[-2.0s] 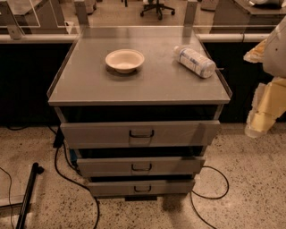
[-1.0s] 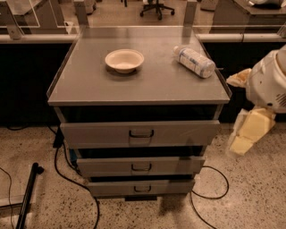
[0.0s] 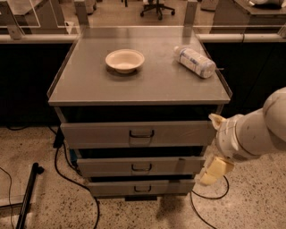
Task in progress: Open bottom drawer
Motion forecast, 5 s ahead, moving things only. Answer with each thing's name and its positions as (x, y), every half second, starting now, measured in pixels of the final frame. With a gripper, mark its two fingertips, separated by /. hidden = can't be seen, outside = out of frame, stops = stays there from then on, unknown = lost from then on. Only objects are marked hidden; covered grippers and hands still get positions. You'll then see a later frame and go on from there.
robot gripper with yellow fingers: (209, 115)/(201, 183) (207, 118)/(197, 184) (203, 125)/(192, 187) (202, 137)/(188, 191) (200, 144)/(186, 196) (197, 152)/(184, 202) (192, 164)/(183, 212) (187, 170)/(179, 218) (183, 171)/(175, 217) (180, 173)/(170, 217) (179, 173)/(168, 215)

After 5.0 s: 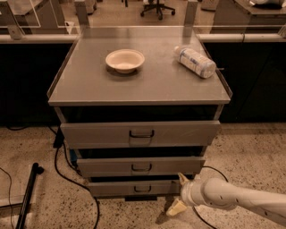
robot gripper with yellow fingers: (179, 173)/(168, 215) (178, 174)/(168, 213) (177, 175)/(168, 213) (172, 176)/(165, 215) (169, 177)/(164, 216) (168, 176)/(162, 214) (168, 175)/(161, 211) (169, 176)/(161, 209) (168, 176)/(160, 208) (165, 177)/(158, 201) (162, 181)/(159, 196)

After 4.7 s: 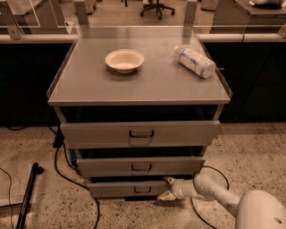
grey drawer with black handle: (141, 188) (141, 191) (141, 193) (141, 194) (141, 198) (141, 198) (141, 197) (141, 199) (141, 202) stops
robot gripper with yellow fingers: (164, 178)/(158, 199) (162, 183)/(159, 194) (161, 186)/(160, 193) (161, 189)/(160, 196) (161, 196)/(160, 204) (162, 192)/(159, 207) (164, 187)/(159, 209) (165, 196)/(163, 208) (166, 203)/(166, 212) (167, 208)/(166, 216) (166, 209)/(166, 217)

